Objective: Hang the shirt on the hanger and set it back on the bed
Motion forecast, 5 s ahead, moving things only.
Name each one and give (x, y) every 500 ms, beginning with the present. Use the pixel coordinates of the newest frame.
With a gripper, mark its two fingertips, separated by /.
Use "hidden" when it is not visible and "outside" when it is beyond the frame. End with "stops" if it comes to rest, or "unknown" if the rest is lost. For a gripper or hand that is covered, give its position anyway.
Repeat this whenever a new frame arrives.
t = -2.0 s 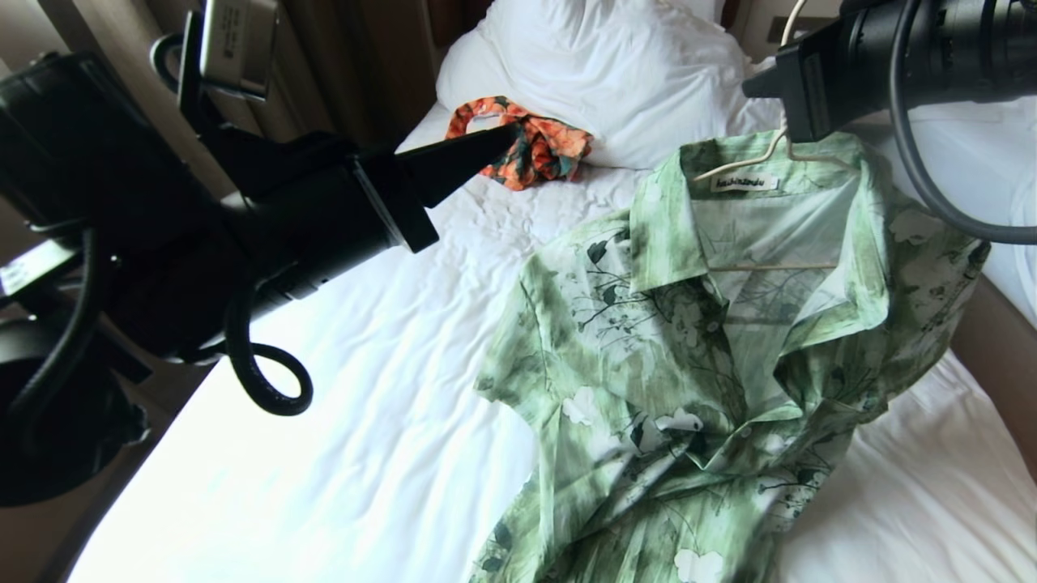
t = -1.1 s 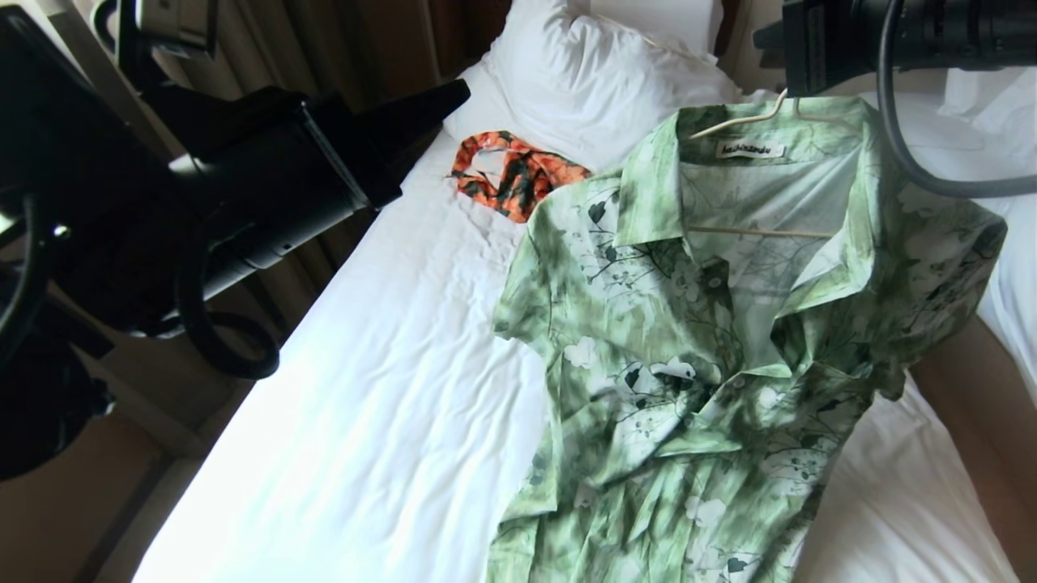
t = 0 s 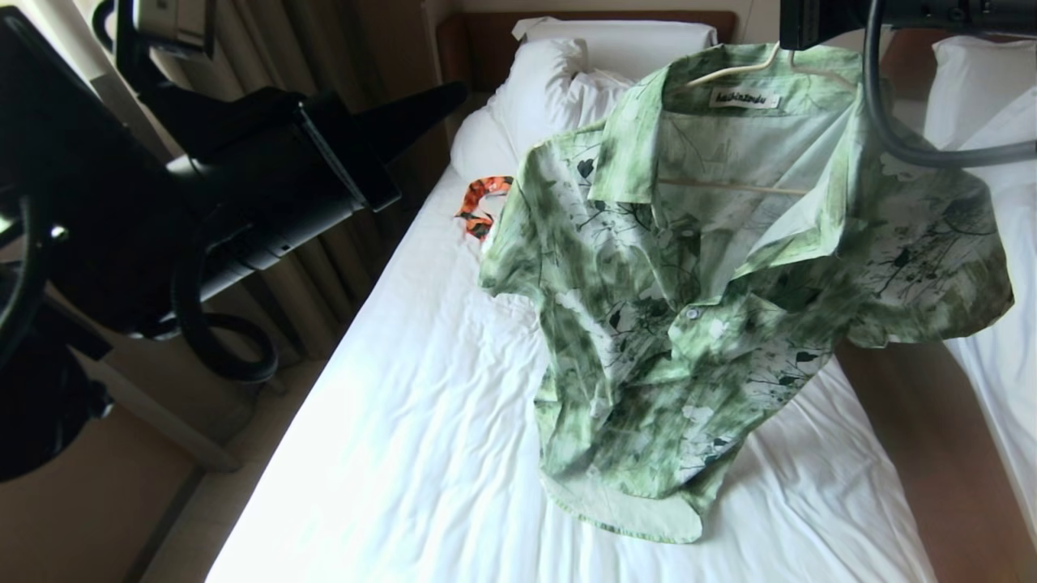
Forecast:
green floral shirt: (726, 270) (708, 259) (691, 248) (685, 239) (687, 232) (692, 227) (701, 245) (704, 267) (702, 285) stops
cream wire hanger: (752, 123) (740, 121) (728, 119) (725, 112) (728, 102) (733, 96) (728, 120) (711, 152) (689, 182) (685, 188) (692, 178)
robot's left gripper: (464, 98)/(465, 98) (463, 97)/(464, 97) (459, 95)/(460, 94) (443, 85)/(445, 85) (432, 78)/(433, 78) (433, 79)/(434, 79) (477, 107)/(478, 107) (600, 214)/(601, 214) (604, 260)/(646, 264) (571, 260)/(636, 266) (552, 267)/(624, 288)
robot's right gripper: outside outside outside outside outside outside outside outside (665, 43)/(669, 42) (649, 55)/(652, 53) (670, 31)/(674, 30)

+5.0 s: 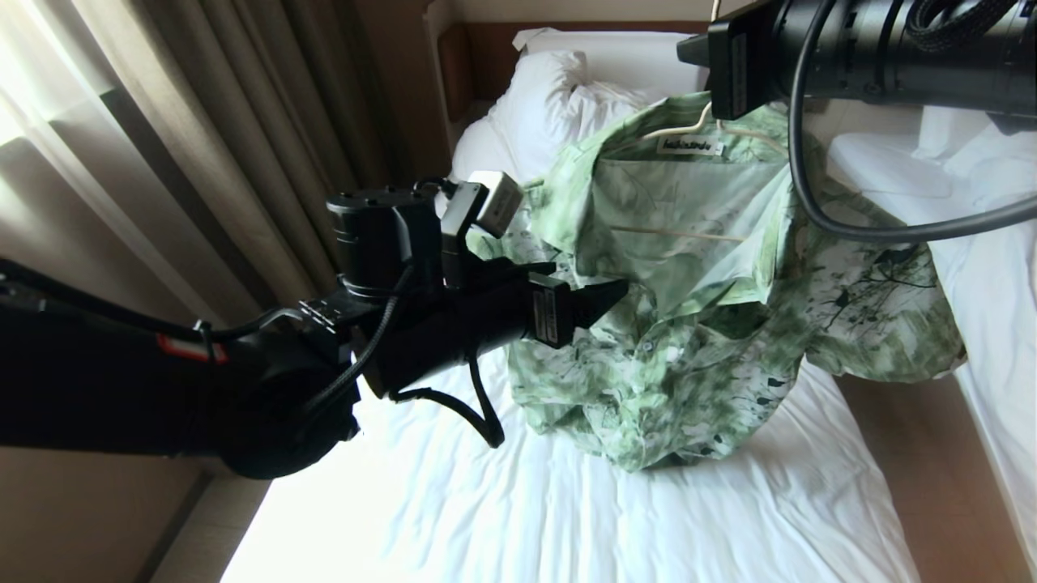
green floral shirt: (707, 285) (700, 291) (698, 295) (701, 295) (700, 286) (680, 275) (691, 291) (729, 327) (684, 369) (652, 415) (656, 446)
cream wire hanger: (692, 178) (679, 191) (672, 196) (682, 197) (703, 190) (703, 183) (689, 192) (680, 213) (651, 244) (630, 271) (647, 332)
robot's left gripper: (552, 267)/(624, 288) (537, 252)/(612, 270) (548, 256)/(599, 269) (567, 252)/(570, 252) (512, 213)/(514, 213) (468, 197)/(470, 197) (459, 200)/(483, 201) (437, 194)/(484, 194) (422, 174)/(423, 174) (411, 168)/(413, 168) (412, 168)/(413, 167)
robot's right gripper: (670, 31)/(674, 30) (647, 56)/(650, 54) (643, 59)/(646, 57) (645, 61)/(649, 60) (700, 58)/(703, 56) (715, 54)/(718, 53) (693, 76)/(696, 74) (673, 105)/(676, 104) (633, 162)/(635, 161) (625, 200)/(627, 200) (628, 252)/(631, 251)

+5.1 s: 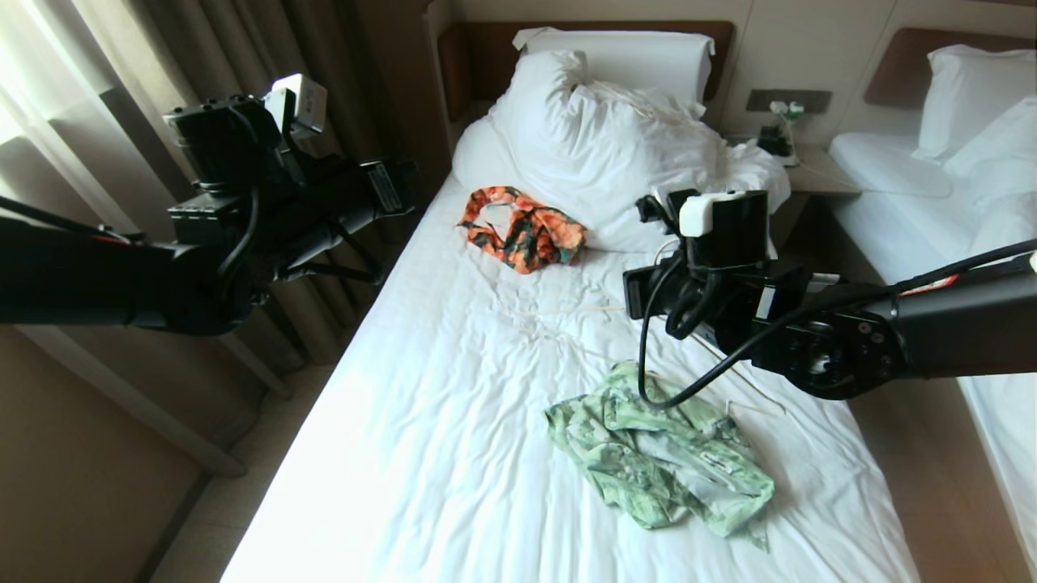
cream wire hanger: (650, 340) (659, 377) (668, 414) (674, 444) stops
robot's left gripper: (411, 167)/(412, 167) (408, 164)/(409, 163) (407, 161)/(408, 161) (406, 160)/(407, 160) (406, 159)/(407, 159) (406, 159)/(407, 159) (415, 168)/(416, 168) (375, 134)/(376, 134) (291, 111)/(292, 111) (111, 132)/(112, 131) outside
robot's right gripper: (632, 266)/(634, 265) (650, 333)/(653, 333) (654, 370)/(656, 370) (655, 381)/(657, 380) (648, 387)/(675, 377) (652, 387)/(686, 373) (683, 349)/(684, 348) (745, 266)/(746, 265) (858, 233)/(860, 233) outside outside

